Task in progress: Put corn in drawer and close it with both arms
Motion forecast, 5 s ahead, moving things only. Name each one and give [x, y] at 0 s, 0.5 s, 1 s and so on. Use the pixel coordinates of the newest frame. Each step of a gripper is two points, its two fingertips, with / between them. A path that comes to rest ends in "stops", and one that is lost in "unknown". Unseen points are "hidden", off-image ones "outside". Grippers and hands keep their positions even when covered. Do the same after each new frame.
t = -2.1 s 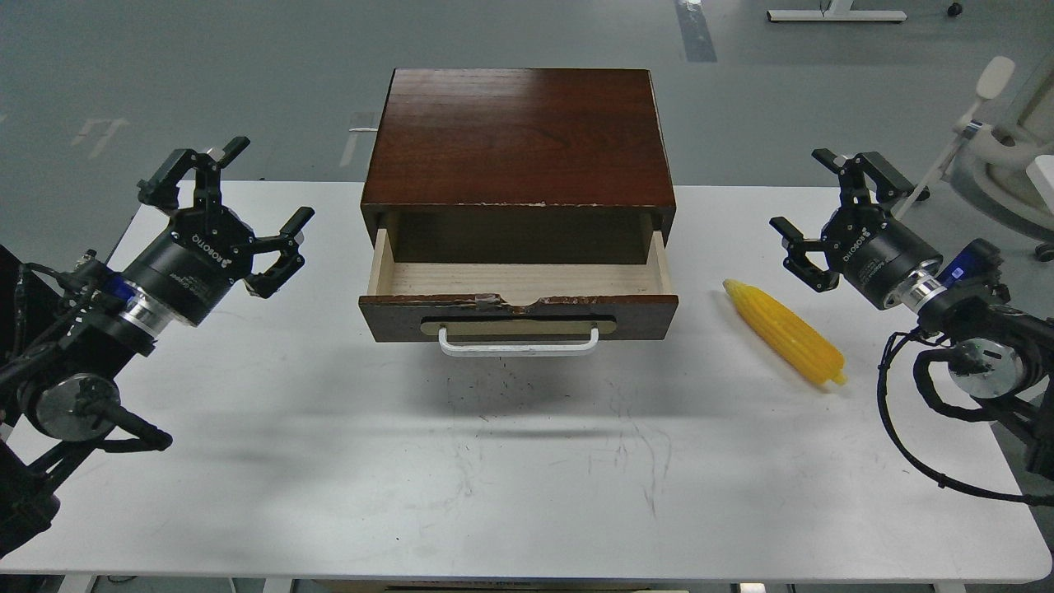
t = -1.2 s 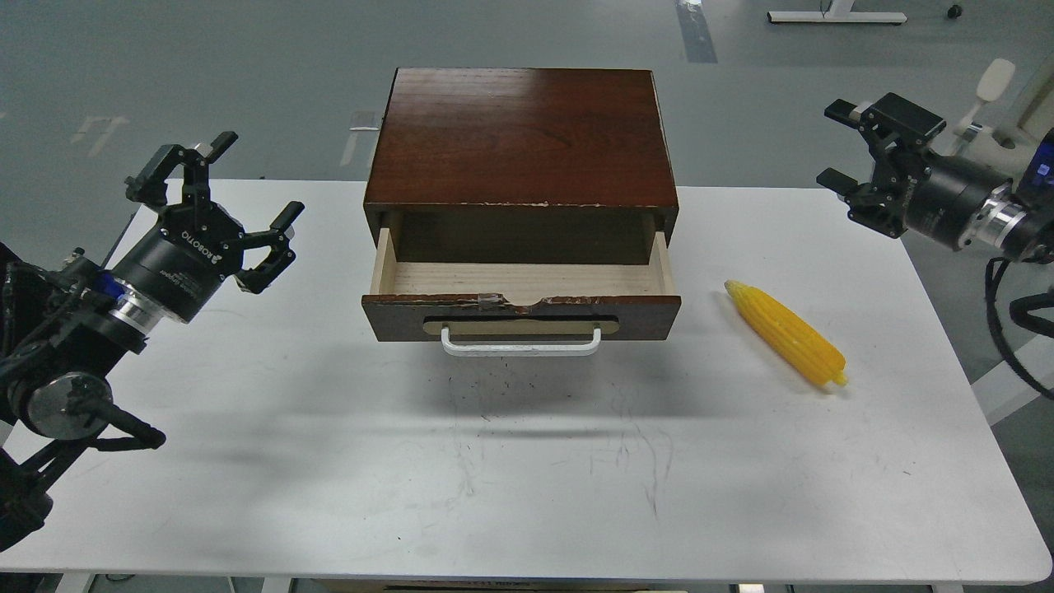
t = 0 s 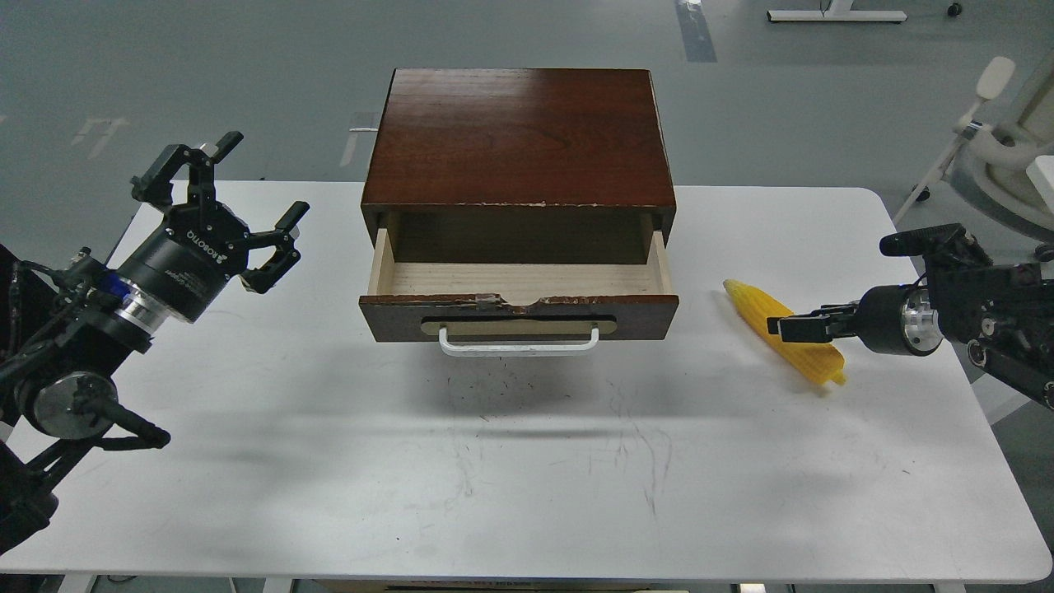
yellow corn cob: [787, 334] [786, 336] [786, 218] [623, 81] [503, 220] [510, 249] [516, 269] [519, 280] stops
robot's left gripper: [227, 130]/[292, 193] [227, 130]/[293, 193] [223, 129]/[288, 192] [211, 120]/[278, 185] [208, 120]/[274, 185] [207, 120]/[274, 184] [204, 118]/[270, 183] [201, 116]/[269, 181] [205, 117]/[272, 183] [194, 114]/[264, 178] [223, 70]/[255, 103]
robot's right gripper: [771, 327]/[819, 317] [778, 337]/[789, 334] [783, 225]/[788, 223] [625, 90]/[630, 86] [514, 224]/[517, 217] [521, 268]/[527, 249] [522, 293]/[538, 241] [501, 220]/[529, 156] outside/[656, 24] [817, 91]/[783, 156] [799, 166]/[766, 225]

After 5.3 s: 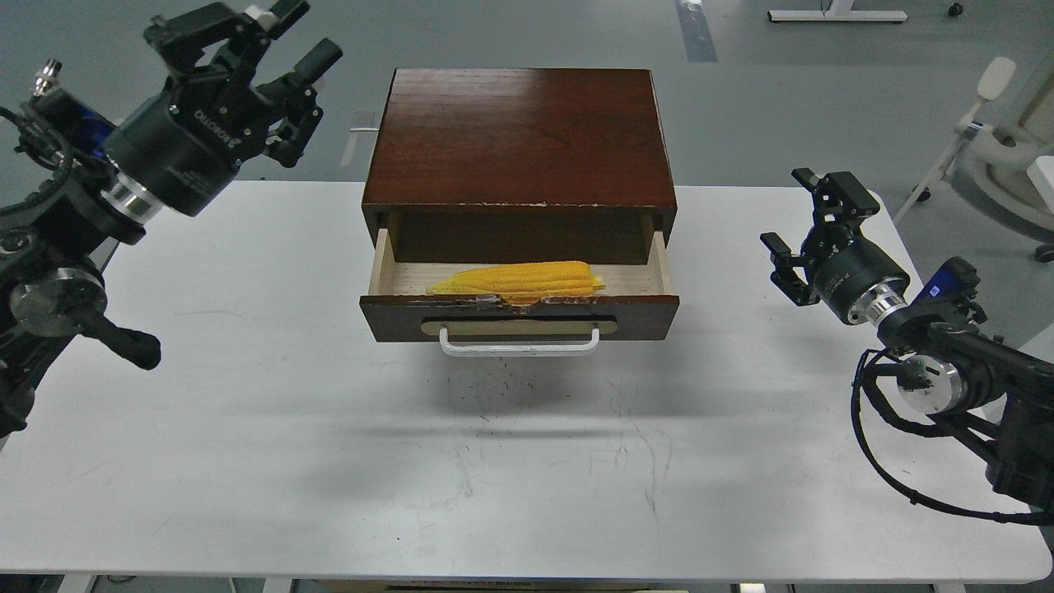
yellow corn cob: [519, 282] [519, 282] [519, 282] [519, 282] [519, 282] [519, 282] [516, 269] [514, 245] hidden hidden hidden
wooden drawer with white handle: [519, 288] [519, 288] [519, 288] [519, 288] [519, 288] [519, 288] [516, 278] [515, 258] [516, 243] [517, 229] [519, 221]
robot's left gripper: [333, 10]/[333, 10] [551, 189]/[551, 189] [583, 408]/[583, 408] [541, 405]/[541, 405] [514, 367]/[514, 367] [514, 360]/[514, 360] [507, 338]/[507, 338] [499, 315]/[499, 315] [492, 289]/[492, 289] [488, 275]/[488, 275] [481, 263]/[481, 263]
robot's right gripper: [799, 174]/[768, 233] [801, 177]/[769, 236] [802, 184]/[772, 242] [803, 187]/[772, 245] [803, 187]/[772, 245] [801, 187]/[771, 245] [802, 194]/[772, 251] [801, 197]/[771, 255] [803, 202]/[773, 259] stops

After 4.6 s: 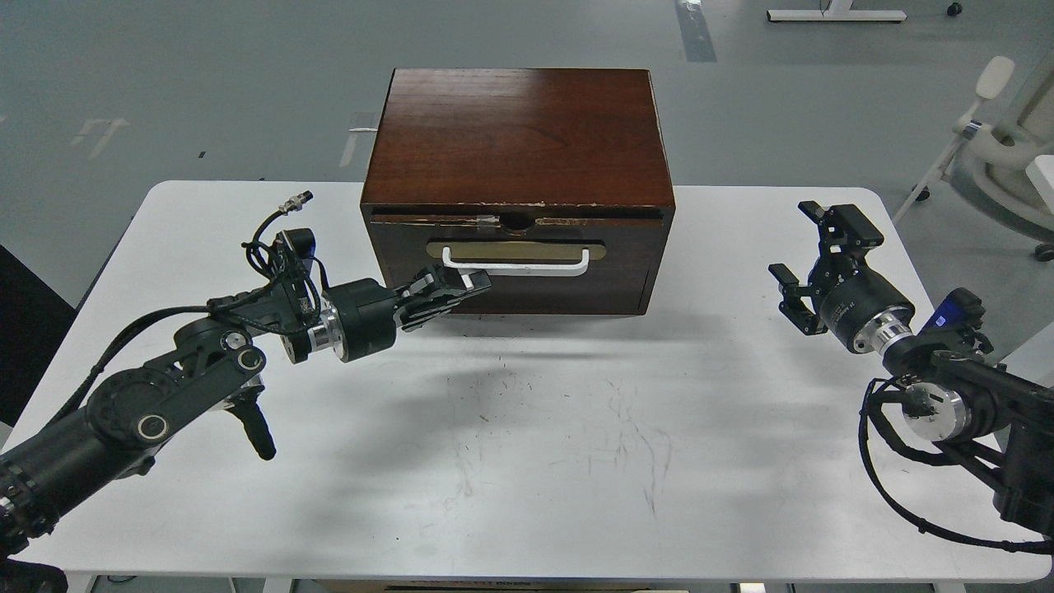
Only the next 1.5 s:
robot's left gripper: [488, 272]/[488, 272] [481, 262]/[481, 262] [487, 263]/[487, 263] [473, 227]/[473, 239]

